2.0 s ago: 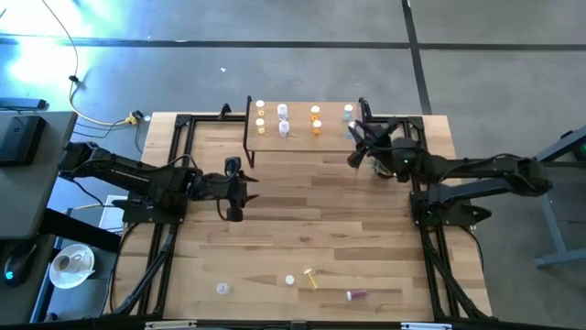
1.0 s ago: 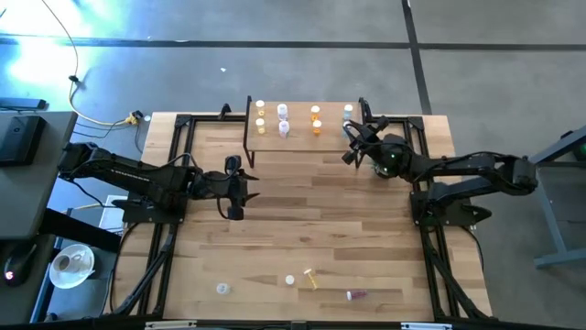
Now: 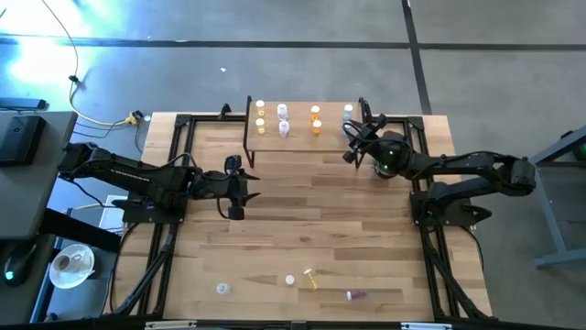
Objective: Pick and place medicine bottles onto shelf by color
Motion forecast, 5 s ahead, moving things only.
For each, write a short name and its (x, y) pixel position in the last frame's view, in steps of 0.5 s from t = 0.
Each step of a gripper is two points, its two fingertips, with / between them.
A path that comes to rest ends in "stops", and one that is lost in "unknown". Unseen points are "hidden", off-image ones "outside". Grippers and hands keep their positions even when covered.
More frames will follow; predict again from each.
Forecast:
robot's left gripper: (260, 180)/(260, 192) (260, 180)/(260, 192) (259, 181)/(259, 193) (258, 198)/(257, 211) (242, 235)/(239, 247) (218, 261)/(215, 273) (209, 276)/(207, 288) (208, 284)/(207, 298) (217, 286)/(215, 299) (212, 282)/(209, 296) (220, 270)/(214, 285)
robot's right gripper: (343, 127)/(348, 121) (343, 126)/(349, 119) (344, 129)/(351, 122) (333, 168)/(337, 159) (332, 188)/(335, 179) (332, 195)/(335, 186) (333, 196)/(335, 187) (332, 197)/(334, 188) (333, 201)/(335, 192) stops

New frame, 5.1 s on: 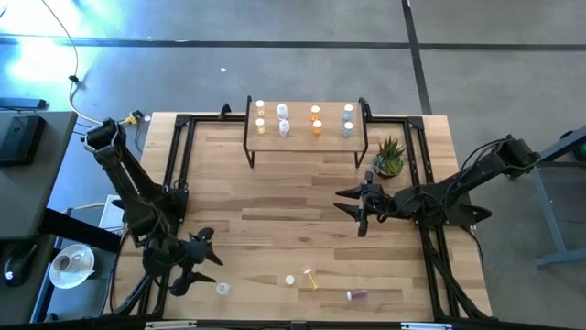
robot's left gripper: (223, 267)/(216, 282) (223, 261)/(215, 278) (222, 265)/(216, 281) (222, 276)/(217, 292) (223, 279)/(218, 295) (226, 280)/(221, 295) (227, 283)/(222, 298) (228, 281)/(224, 297) (227, 282)/(224, 295) (230, 281)/(228, 291) (252, 251)/(251, 260)

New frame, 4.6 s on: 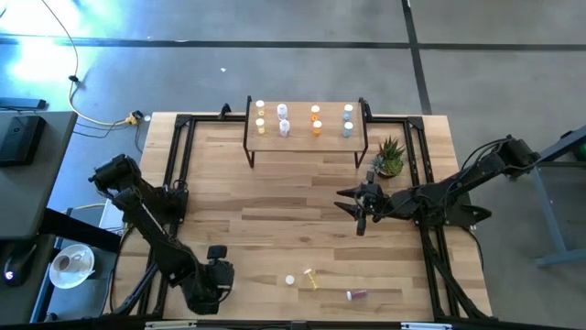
white medicine bottle: hidden hidden hidden (270, 152) (277, 145) (283, 138) stops
robot's left gripper: (232, 278)/(231, 289) (257, 238)/(255, 248) (267, 187)/(266, 196) (271, 142)/(273, 151) (281, 128)/(283, 137) (284, 134)/(287, 143) stops
robot's right gripper: (334, 202)/(336, 193) (334, 203)/(336, 194) (335, 198)/(338, 189) (336, 191)/(340, 182) (338, 181)/(343, 172) (339, 172)/(344, 164) stops

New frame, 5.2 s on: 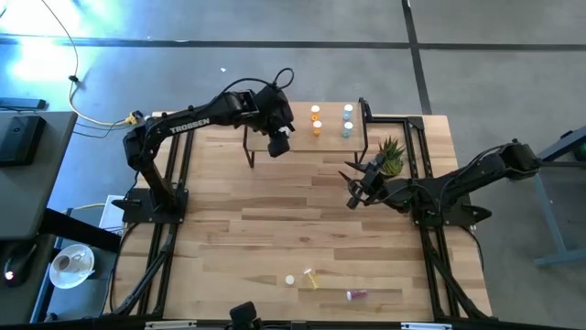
robot's left gripper: (284, 127)/(287, 138) (282, 122)/(284, 133) (274, 136)/(276, 145) (264, 142)/(266, 150) (257, 150)/(260, 158) (252, 146)/(255, 155) stops
robot's right gripper: (339, 171)/(344, 163) (339, 170)/(344, 162) (332, 163)/(337, 154) (327, 139)/(332, 130) (309, 119)/(313, 110) (294, 125)/(297, 117) (292, 130)/(295, 122) (288, 128)/(291, 119) (290, 126)/(293, 118) stops

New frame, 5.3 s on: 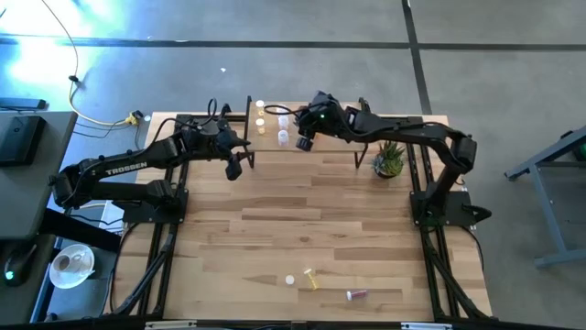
orange bottle with white cap: (289, 280) (289, 280) (289, 280) (289, 280) (289, 280) (289, 280) hidden hidden hidden hidden (281, 229)
robot's right gripper: (293, 122)/(297, 114) (302, 143)/(305, 134) (304, 190)/(305, 181) (296, 224)/(296, 214) (294, 255)/(292, 242) (290, 282)/(287, 268) (288, 289)/(285, 276) (290, 286)/(288, 276) (289, 284)/(288, 277) (278, 272)/(278, 265) (274, 239)/(274, 232)

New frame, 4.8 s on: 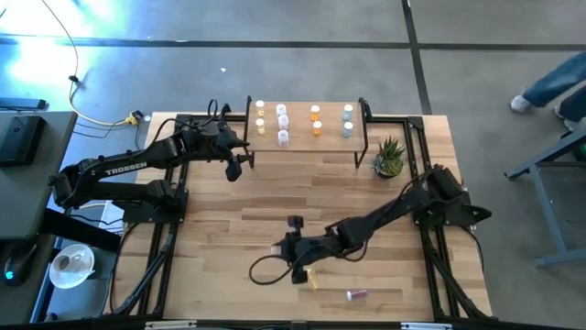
orange bottle with white cap: (277, 250) (287, 198) (314, 139) (326, 123) (320, 135) (318, 146) (324, 155) (329, 154) (323, 139) (322, 135) (319, 138)
robot's right gripper: (274, 255)/(273, 247) (283, 203)/(284, 195) (308, 138)/(312, 131) (321, 124)/(324, 118) (316, 138)/(319, 133) (315, 148)/(317, 142) (321, 158)/(323, 153) (325, 156)/(327, 150) (318, 140)/(321, 135) (317, 135)/(321, 131) (314, 139)/(317, 135)

